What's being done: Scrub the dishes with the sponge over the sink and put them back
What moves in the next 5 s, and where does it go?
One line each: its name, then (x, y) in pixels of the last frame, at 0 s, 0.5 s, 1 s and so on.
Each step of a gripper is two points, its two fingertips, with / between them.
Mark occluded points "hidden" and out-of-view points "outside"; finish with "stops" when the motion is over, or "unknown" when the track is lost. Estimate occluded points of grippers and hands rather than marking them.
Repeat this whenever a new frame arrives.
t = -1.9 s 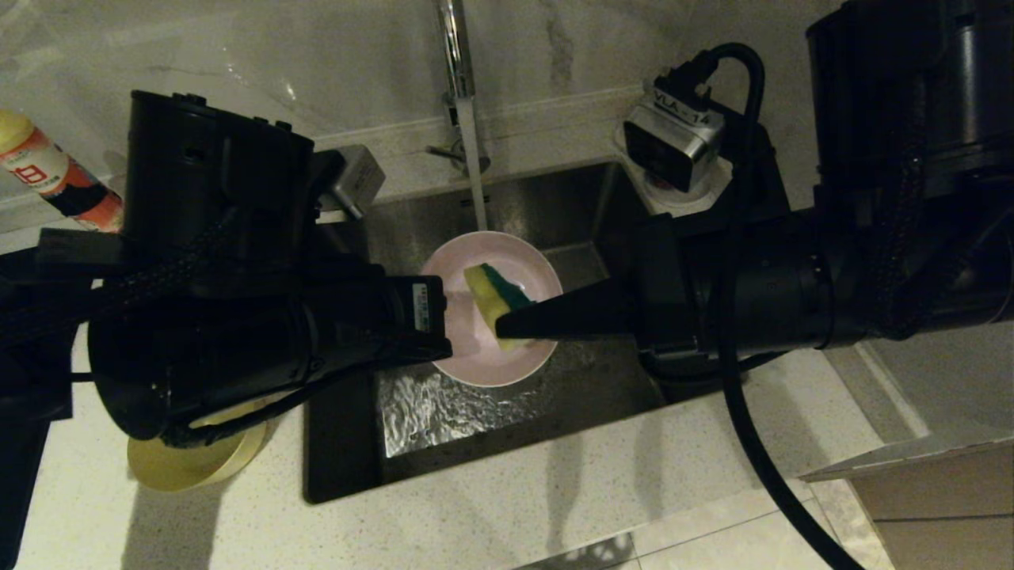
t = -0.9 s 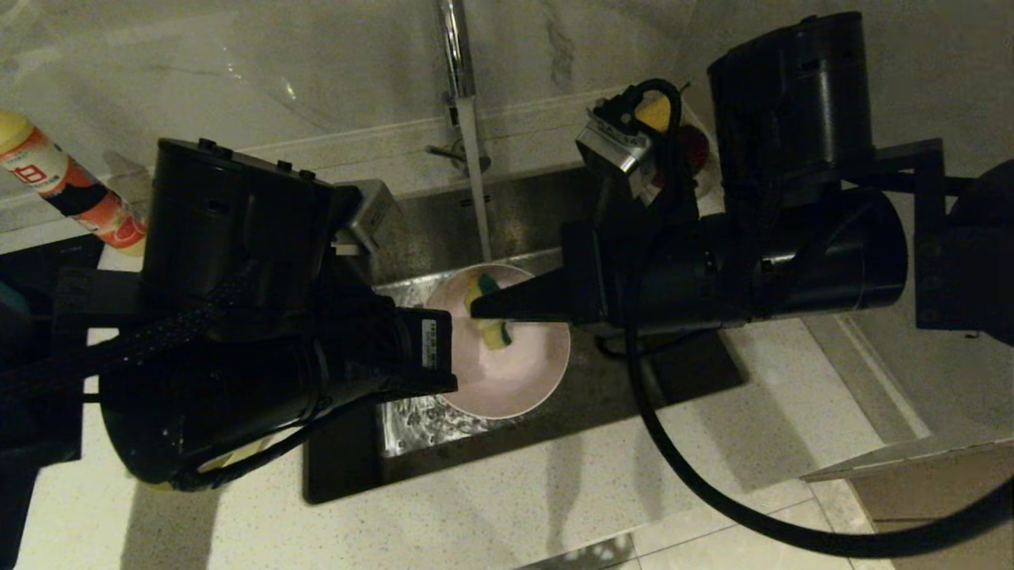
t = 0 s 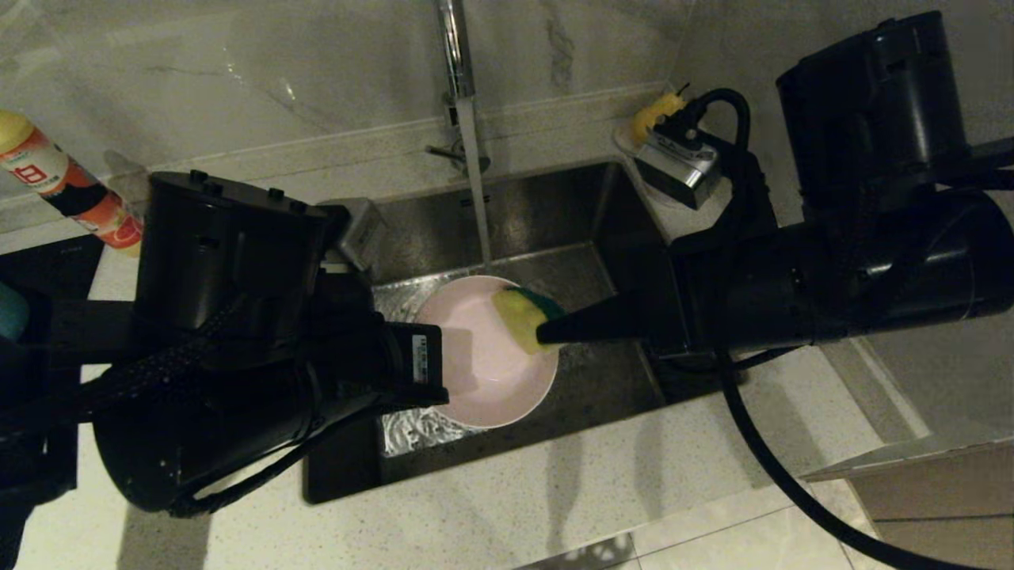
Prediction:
pink bowl: (485, 350) (487, 325) (490, 312) (486, 326) (478, 331) (472, 306) (469, 306) (457, 310) (435, 306) (456, 283) (474, 272)
yellow and green sponge: (531, 320) (511, 340) (469, 358) (498, 307) (515, 306) (505, 343) (500, 319) (540, 268) (655, 209) (715, 274) (731, 308)
robot's left gripper: (430, 337)/(431, 337) (431, 312)/(432, 313) (437, 305)/(438, 305) (434, 321)/(435, 321) (423, 322)/(424, 322) (420, 299)/(421, 299) (423, 298)/(424, 298) (405, 309)/(406, 309) (384, 318)/(385, 318) (413, 303)/(414, 302) (435, 288)/(436, 288)
robot's right gripper: (543, 340)/(544, 340) (519, 378)/(520, 377) (465, 388)/(467, 388) (504, 313)/(505, 314) (532, 303)/(533, 303) (521, 380)/(523, 380) (473, 397)/(475, 397) (527, 294)/(529, 294) (672, 221)/(672, 222) (742, 320)/(742, 320) (752, 354)/(752, 354)

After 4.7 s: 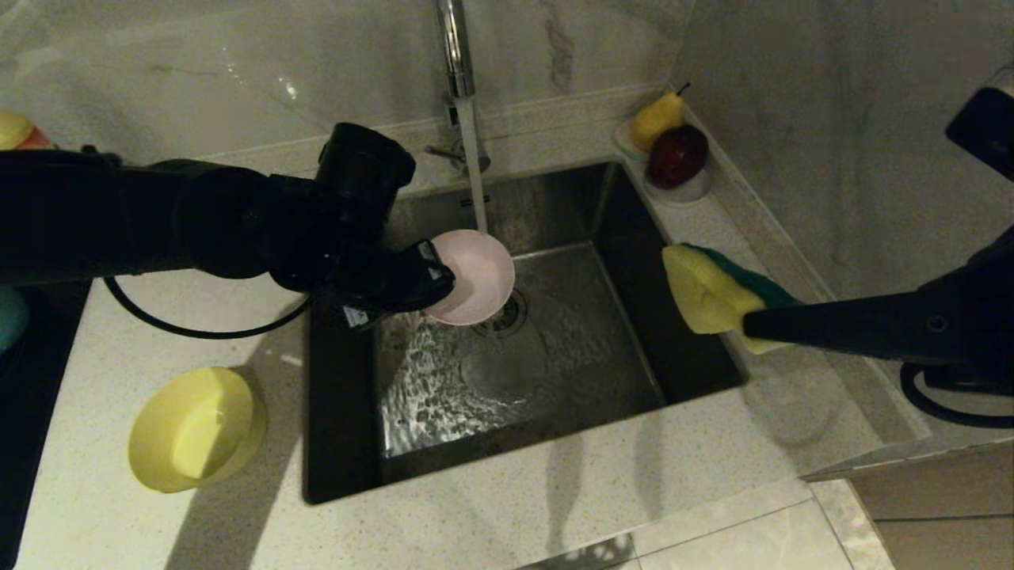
pink bowl: (466, 277) (478, 270) (477, 275) (474, 273) (424, 224) (384, 187) (328, 113) (313, 111) (314, 137) (283, 197) (212, 247)
yellow and green sponge: (730, 298) (732, 313) (738, 315) (741, 317) (741, 328) (749, 316) (732, 325) (723, 333) (718, 341) (731, 350) (753, 361)
robot's left gripper: (423, 299)/(424, 298) (439, 291)/(440, 290) (439, 297)/(440, 296) (436, 294)/(437, 294) (379, 245)/(380, 245) (338, 201)/(339, 200) (277, 119)/(278, 119) (255, 75)/(256, 75) (260, 123)/(261, 122) (260, 221)/(261, 221) (164, 282)/(165, 281)
robot's right gripper: (750, 332)/(750, 332) (751, 349)/(751, 349) (754, 350)/(754, 351) (759, 351)/(759, 351) (760, 365)/(760, 365) (766, 348)/(767, 348) (745, 351)/(745, 352) (728, 373)/(729, 373) (733, 375)/(733, 375) (743, 380)/(744, 380) (769, 398)/(769, 398)

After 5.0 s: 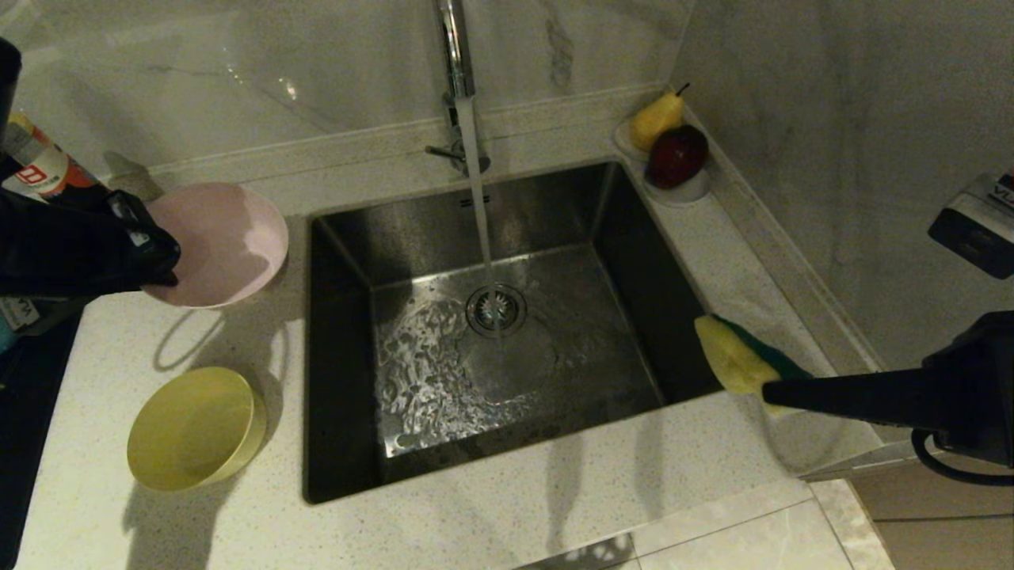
pink bowl: (212, 247) (139, 253) (81, 289) (96, 311) (105, 318) stops
yellow and green sponge: (753, 361) (750, 367) (742, 371) (741, 376) (749, 388) (755, 382) (759, 385) (758, 385) (756, 387) stops
robot's left gripper: (164, 282)/(165, 281) (97, 296)/(98, 295) (34, 335)/(35, 334) (62, 358)/(63, 358) (75, 366)/(76, 365) (45, 368)/(75, 325) outside/(14, 256) (1, 349)/(3, 347) (54, 443)/(55, 443) (71, 481)/(121, 452) (71, 503)/(148, 456)
robot's right gripper: (769, 398)/(769, 398) (765, 400)/(766, 400) (758, 404)/(759, 404) (757, 410)/(758, 410) (767, 421)/(768, 422) (772, 416)/(772, 416) (776, 419)/(776, 419) (775, 422)/(775, 422) (772, 419)/(772, 419) stops

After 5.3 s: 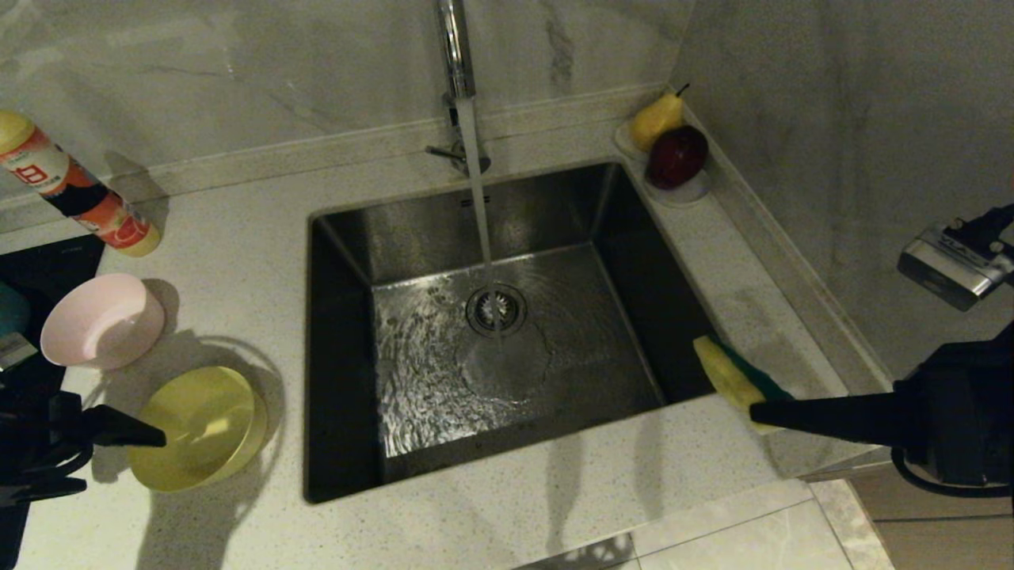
yellow bowl: (198, 429) (198, 429) (198, 429) (198, 429) (205, 394) (217, 328) (241, 270) (338, 269) (435, 267) (467, 273) (474, 281)
yellow and green sponge: (743, 383) (739, 391) (738, 397) (737, 403) (740, 401) (744, 399) (749, 397) (761, 392) (773, 388) (780, 384) (786, 380)
robot's left gripper: (78, 489)/(160, 438) (76, 464)/(166, 416) (104, 451)/(195, 405) (116, 449)/(206, 406) (150, 431)/(170, 421) (154, 404)/(155, 403) (206, 297)/(206, 296) (329, 275)/(330, 275) (408, 283)/(409, 282) (435, 290)/(436, 290) (439, 304)/(440, 304)
robot's right gripper: (757, 417)/(758, 418) (752, 423)/(752, 423) (750, 426)/(751, 426) (751, 437)/(752, 438) (755, 431)/(755, 431) (757, 421)/(758, 421) (764, 432)/(764, 432) (782, 433)/(782, 433) (794, 427)/(794, 427) (798, 424)/(798, 424) (807, 422)/(807, 422)

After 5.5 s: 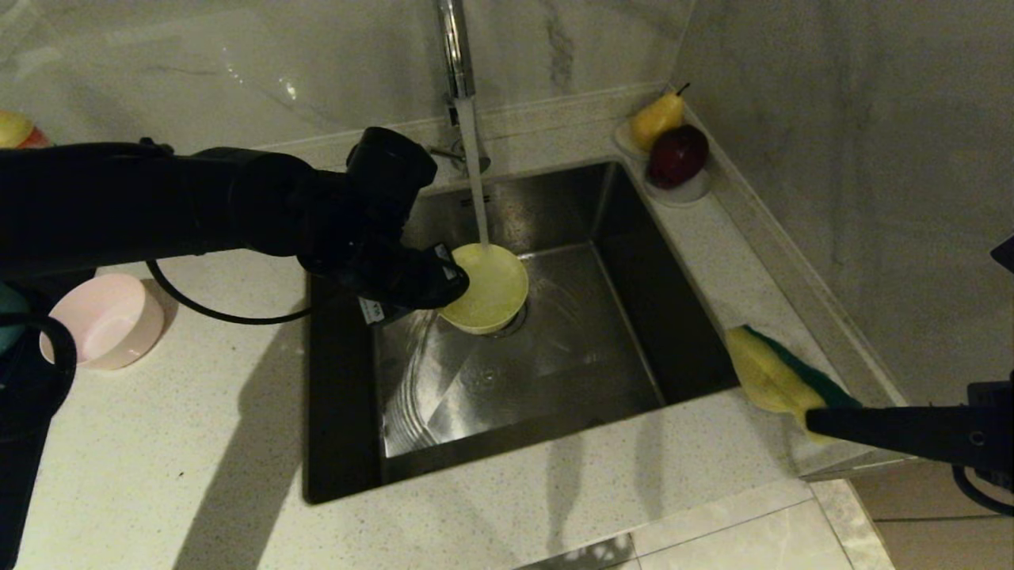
yellow bowl: (482, 290) (449, 245) (416, 201) (383, 158) (357, 121) (355, 149) (362, 202) (369, 254) (403, 264) (453, 278) (476, 284)
yellow and green sponge: (791, 377) (793, 377) (795, 378) (797, 378) (794, 377) (784, 369) (770, 358) (757, 347) (709, 281) (605, 261) (515, 278)
robot's left gripper: (438, 303)/(439, 303) (422, 300)/(423, 300) (384, 245)/(385, 245) (335, 163)/(336, 163) (305, 122)/(306, 122) (271, 98)/(273, 98) (277, 121)/(279, 121) (320, 239)/(322, 239) (350, 250)/(352, 250) (406, 262)/(407, 262) (426, 265)/(427, 265)
robot's right gripper: (811, 424)/(811, 423) (810, 425)/(811, 425) (814, 419)/(814, 419) (817, 426)/(817, 425) (816, 421)/(816, 421) (809, 430)/(809, 430) (796, 427)/(796, 427) (773, 390)/(773, 390) (729, 311)/(729, 311) (612, 269)/(613, 270) (507, 306)/(508, 306)

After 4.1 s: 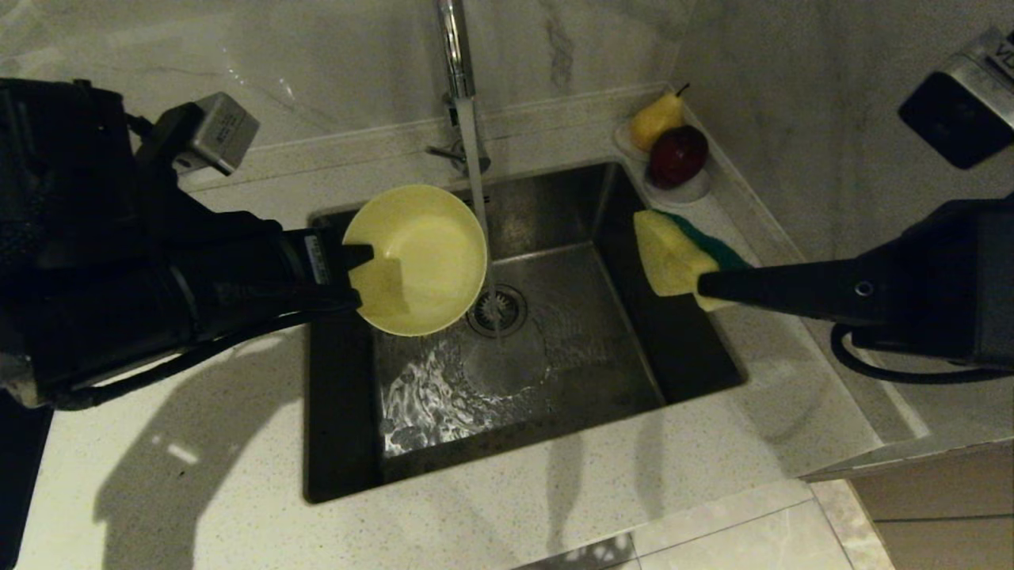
yellow bowl: (415, 261) (467, 283) (479, 284) (474, 290) (469, 308) (470, 328) (464, 313) (463, 291) (463, 290) (460, 305) (455, 302)
yellow and green sponge: (692, 260) (574, 261) (495, 285) (475, 297) (464, 295) (464, 299) (486, 312) (471, 320) (454, 312) (455, 291) (472, 304)
robot's left gripper: (364, 251)/(365, 251) (417, 270)/(418, 270) (427, 267)/(428, 267) (423, 271)/(424, 271) (417, 287)/(419, 287) (420, 305)/(421, 305) (413, 293)/(414, 293) (409, 269)/(410, 269) (412, 268)/(413, 268) (408, 288)/(409, 288) (403, 286)/(404, 286)
robot's right gripper: (702, 291)/(702, 292) (580, 285)/(581, 286) (490, 314)/(492, 314) (468, 325)/(469, 325) (460, 321)/(462, 321) (463, 303)/(464, 303) (483, 329)/(484, 329) (479, 348)/(480, 348) (449, 352)/(451, 352) (454, 307)/(455, 307) (478, 337)/(480, 337)

